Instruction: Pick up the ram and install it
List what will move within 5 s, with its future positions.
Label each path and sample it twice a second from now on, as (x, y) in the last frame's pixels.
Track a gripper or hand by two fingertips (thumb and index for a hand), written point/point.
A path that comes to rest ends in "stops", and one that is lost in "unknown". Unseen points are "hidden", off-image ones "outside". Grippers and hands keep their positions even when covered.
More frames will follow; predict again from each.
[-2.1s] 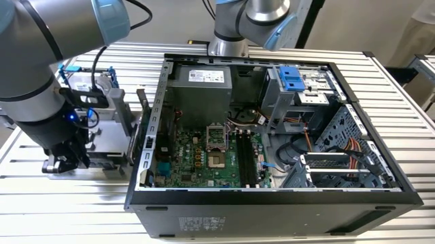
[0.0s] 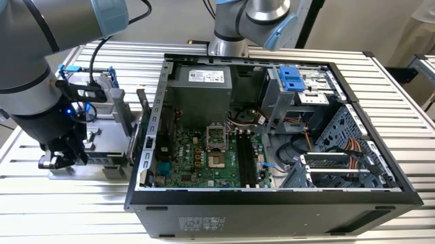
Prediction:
human hand on the right: outside outside outside outside outside outside outside (426, 18)/(419, 26) (411, 16)/(406, 24) (386, 13)/(383, 20) (331, 10)/(328, 17)
gripper: (82, 162)/(82, 162) (81, 162)/(81, 162) (81, 161)/(81, 161) (80, 160)/(80, 160) (80, 159)/(80, 159) (79, 158)/(79, 158) (78, 158)/(78, 158) stops

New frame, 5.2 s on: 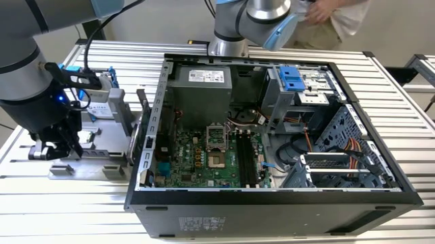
human hand on the left: outside outside (98, 29)/(89, 34) (70, 38)/(64, 43) (52, 47)/(47, 53) outside outside outside outside outside outside
human hand on the right: (309, 9)/(305, 16) (195, 5)/(192, 11) outside outside outside outside outside outside outside outside outside

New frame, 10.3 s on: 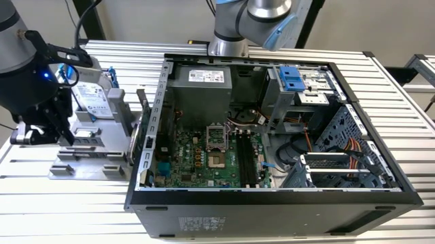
RAM stick: (63, 142) (62, 140) (61, 139) (61, 139) (61, 138) (60, 137) (59, 136) stops
gripper: (67, 142)/(67, 142) (66, 141)/(66, 141) (66, 140)/(66, 140) (65, 140)/(65, 140) (65, 139)/(65, 139) (64, 138)/(64, 138) stops

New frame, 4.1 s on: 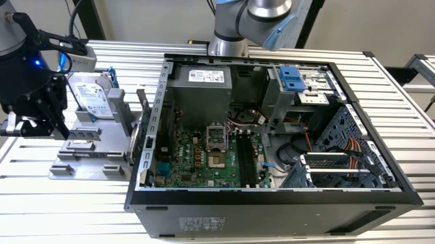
RAM stick: (58, 135) (57, 134) (57, 134) (57, 134) (57, 133) (56, 132) (54, 129) (54, 128) (53, 127) stops
gripper: (62, 136)/(62, 136) (62, 136)/(62, 136) (62, 135)/(62, 135) (61, 135)/(61, 135) (61, 134)/(61, 134) (60, 133)/(60, 133) (58, 131)/(58, 131) (57, 129)/(57, 129) (56, 127)/(56, 127) stops

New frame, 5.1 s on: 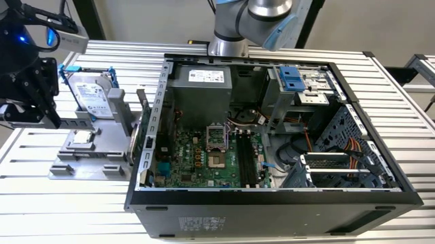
RAM stick: (52, 123) (51, 121) (49, 119) (48, 117) (47, 116) (46, 114) (44, 113) (43, 112) stops
gripper: (54, 124)/(54, 124) (52, 123)/(52, 123) (51, 121)/(51, 121) (50, 119)/(50, 119) (48, 117)/(48, 117) (47, 115)/(47, 115) (46, 114)/(46, 114) (45, 112)/(45, 112) stops

